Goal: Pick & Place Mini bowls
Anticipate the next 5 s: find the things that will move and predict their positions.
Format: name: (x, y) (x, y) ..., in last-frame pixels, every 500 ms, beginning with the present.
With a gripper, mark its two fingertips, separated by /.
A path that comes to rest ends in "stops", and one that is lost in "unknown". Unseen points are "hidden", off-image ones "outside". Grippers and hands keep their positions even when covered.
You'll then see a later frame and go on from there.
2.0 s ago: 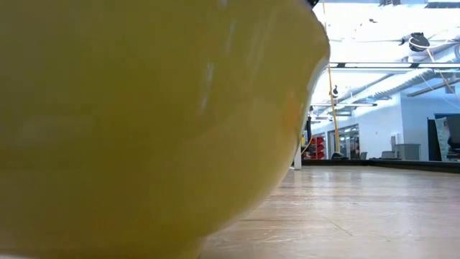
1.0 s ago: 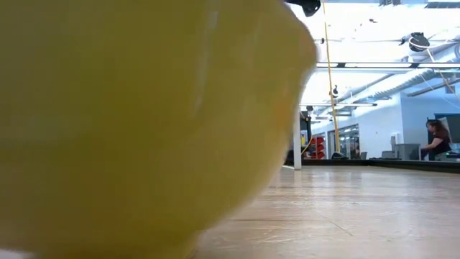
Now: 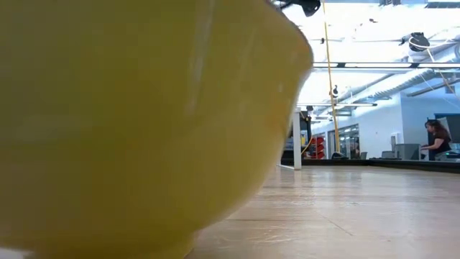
yellow mini bowl: (129, 115) (172, 75) (214, 35) (241, 30) (237, 47) (231, 61) (228, 69) (227, 75) (230, 82) (230, 85) (230, 87)
left gripper: outside outside (193, 42)/(195, 33) (221, 47)/(224, 40) (219, 60)/(223, 55) (213, 71)/(218, 66) (210, 74)/(218, 71) (209, 77)/(217, 74) (212, 81)/(221, 78) (212, 82)/(224, 78) (219, 74)/(229, 65)
right gripper: outside outside (293, 8)/(305, 0) (310, 12)/(324, 0) (315, 12)/(329, 0) (314, 12)/(329, 0) (314, 11)/(329, 0) (314, 10)/(328, 0) (313, 9)/(328, 0) (313, 9)/(328, 0) (317, 15)/(330, 0)

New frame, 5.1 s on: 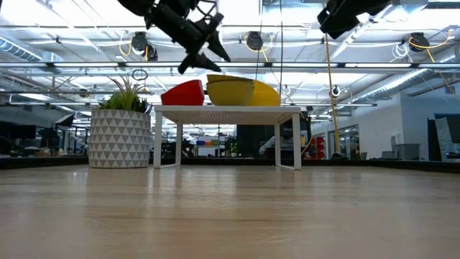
red mini bowl: hidden hidden hidden hidden hidden (459, 156) (442, 135) (387, 71) (309, 15) (288, 0) (288, 0)
left gripper: (221, 71)/(231, 61) (234, 40)/(241, 22) (238, 10)/(236, 0) (236, 0)/(234, 0) outside outside outside outside outside outside outside
right gripper: (318, 17)/(331, 0) (364, 11)/(381, 0) (415, 37)/(440, 13) outside outside outside outside (440, 50)/(439, 35) (381, 4)/(377, 0) outside outside

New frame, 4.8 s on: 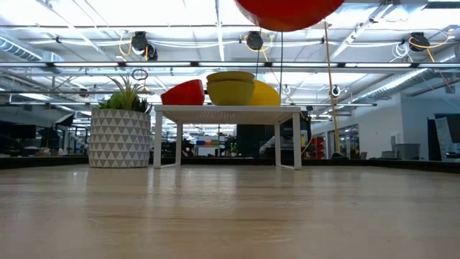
red mini bowl: (289, 0) (287, 0) (282, 0) hidden hidden (254, 17) (220, 32) (189, 69) (188, 82) (180, 84) (183, 94)
left gripper: outside outside outside outside outside outside (226, 27)/(223, 23) (200, 68)/(197, 64) (198, 81)/(195, 77) (189, 82)/(186, 77) (187, 75)/(181, 70)

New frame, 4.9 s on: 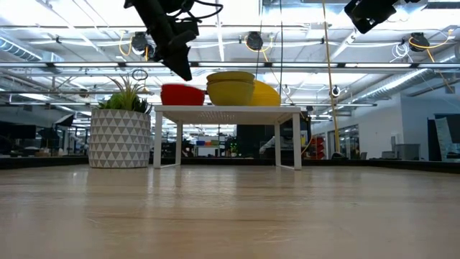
left gripper: (190, 81)/(183, 76) (175, 53)/(174, 46) (152, 25)/(155, 18) (115, 8)/(113, 3) (128, 34)/(128, 17) (126, 51)/(122, 33) (120, 83)/(118, 69) (117, 94)/(116, 80) (116, 85)/(115, 71) (116, 71)/(114, 55) (116, 58)/(114, 40)
right gripper: (344, 9)/(362, 0) (348, 4)/(365, 0) (353, 5)/(371, 1) (363, 29)/(383, 6) (365, 39)/(387, 21) (366, 47)/(388, 33) (365, 42)/(387, 25) (362, 45)/(381, 28) (361, 43)/(379, 25) (360, 39)/(378, 21) (360, 35)/(377, 17)

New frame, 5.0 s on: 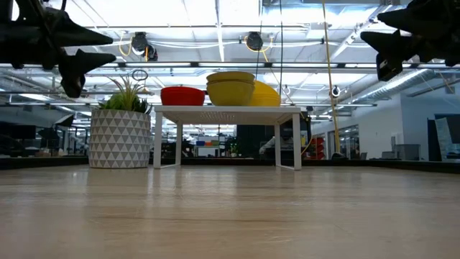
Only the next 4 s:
left gripper: (116, 58)/(114, 40) (117, 53)/(114, 36) (117, 47)/(115, 32) stops
right gripper: (360, 35)/(377, 17) (356, 33)/(369, 15) (351, 32)/(362, 14) stops

